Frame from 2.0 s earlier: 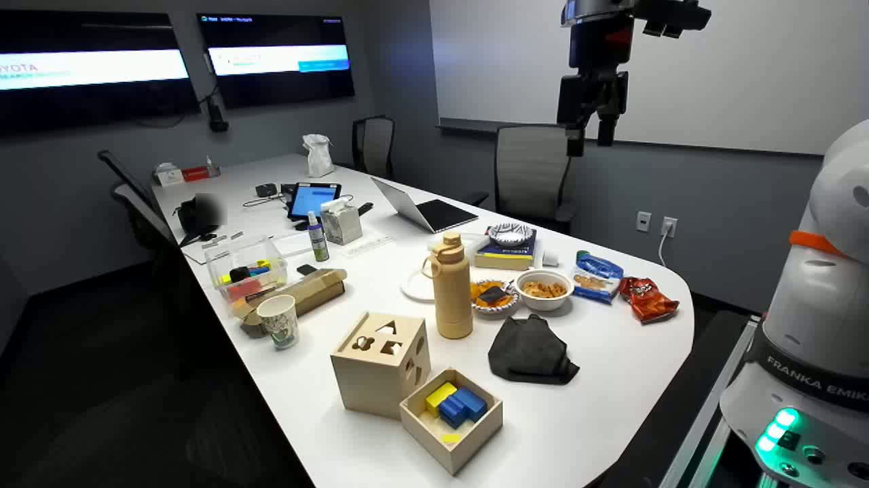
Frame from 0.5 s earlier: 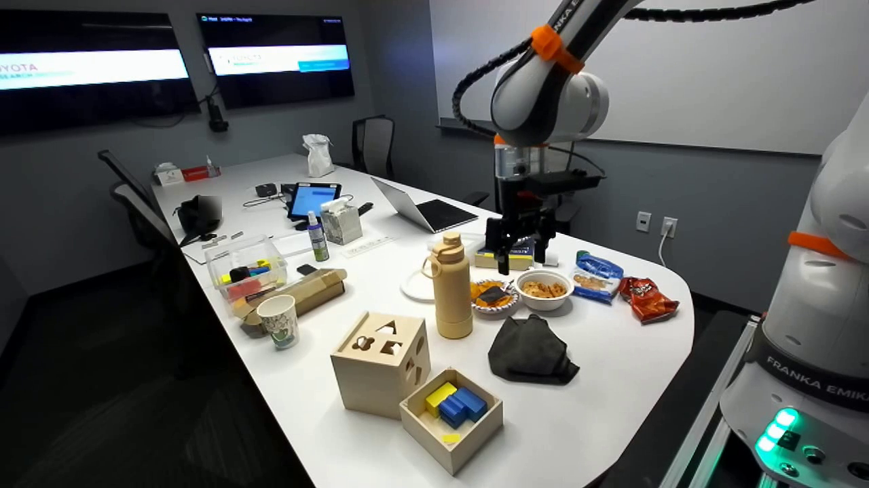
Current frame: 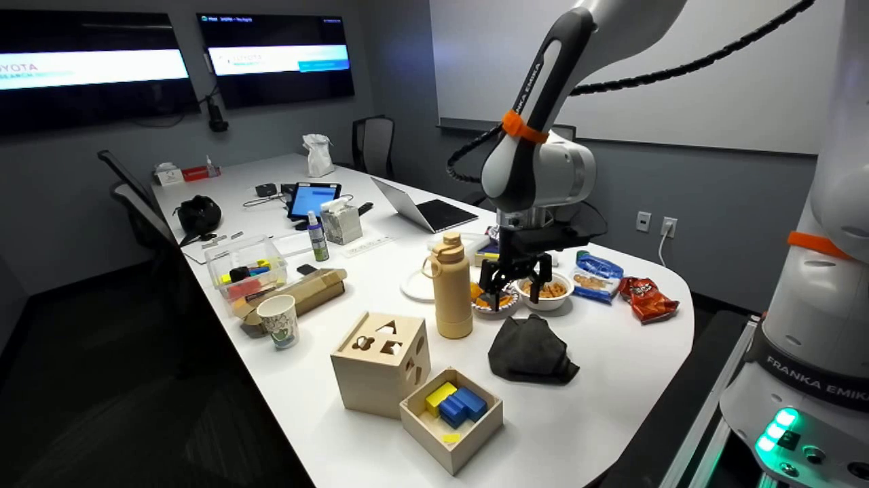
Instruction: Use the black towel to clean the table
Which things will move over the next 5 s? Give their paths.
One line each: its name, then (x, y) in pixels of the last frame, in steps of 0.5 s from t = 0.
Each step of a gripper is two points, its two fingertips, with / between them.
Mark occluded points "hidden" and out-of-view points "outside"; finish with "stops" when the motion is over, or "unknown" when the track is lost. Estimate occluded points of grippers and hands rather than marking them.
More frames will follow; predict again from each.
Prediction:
black towel: (530, 352) (530, 353) (530, 354) (531, 356) (537, 364) (543, 371) (548, 376) (543, 357) (539, 376) (546, 376) (557, 365)
gripper: (532, 302)/(497, 310) (540, 319)/(504, 324) (540, 334)/(504, 336) (534, 349)/(518, 350) (506, 353)/(505, 353) (505, 369)/(503, 369) (546, 362)/(544, 362) (541, 331)/(539, 331) (515, 343)/(513, 343) (553, 375)/(551, 374) (598, 351)/(596, 350)

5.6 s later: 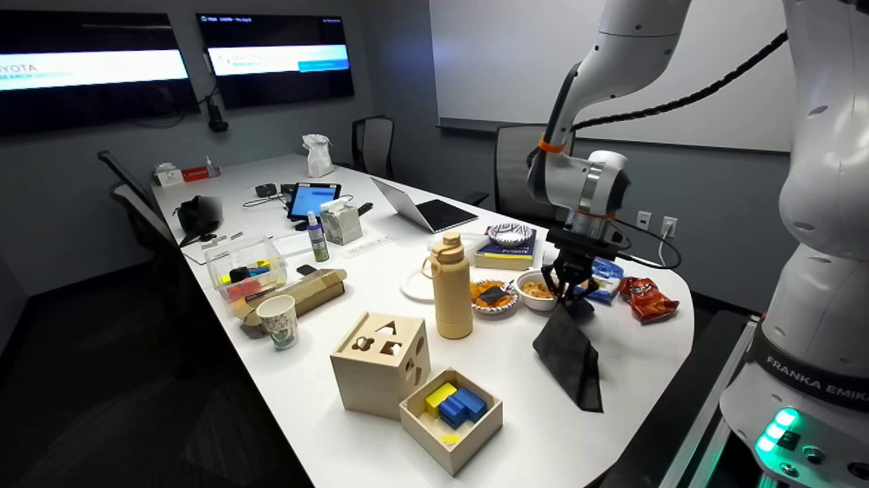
black towel: (570, 352) (595, 363) (619, 373) (626, 358) (628, 345) (596, 350) (580, 373) (559, 386) (561, 396) (587, 387) (608, 362)
gripper: (559, 314)/(557, 313) (558, 341)/(556, 341) (610, 341)/(608, 341) (631, 324)/(629, 324) (606, 312)/(604, 311) (563, 324)/(561, 323) (548, 347)/(546, 347) (522, 358)/(520, 357) (535, 383)/(533, 382) (592, 376)/(590, 376) (611, 347)/(609, 347)

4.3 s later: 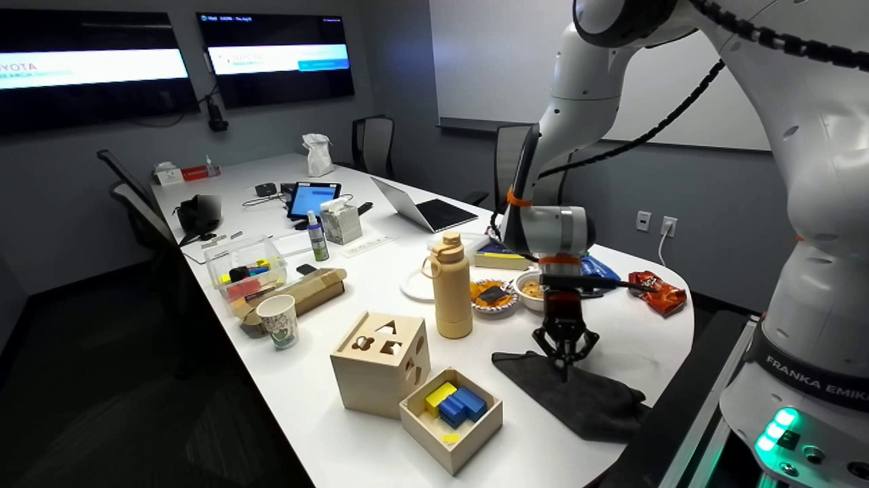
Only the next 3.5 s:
black towel: (577, 396) (608, 369) (599, 352) (564, 363) (550, 384) (588, 372) (624, 350) (624, 327)
gripper: (571, 382)/(569, 382) (613, 357)/(611, 357) (585, 335)/(583, 335) (533, 345)/(532, 345) (530, 365)/(528, 364) (577, 354)/(575, 353) (610, 312)/(608, 311) (618, 287)/(617, 286)

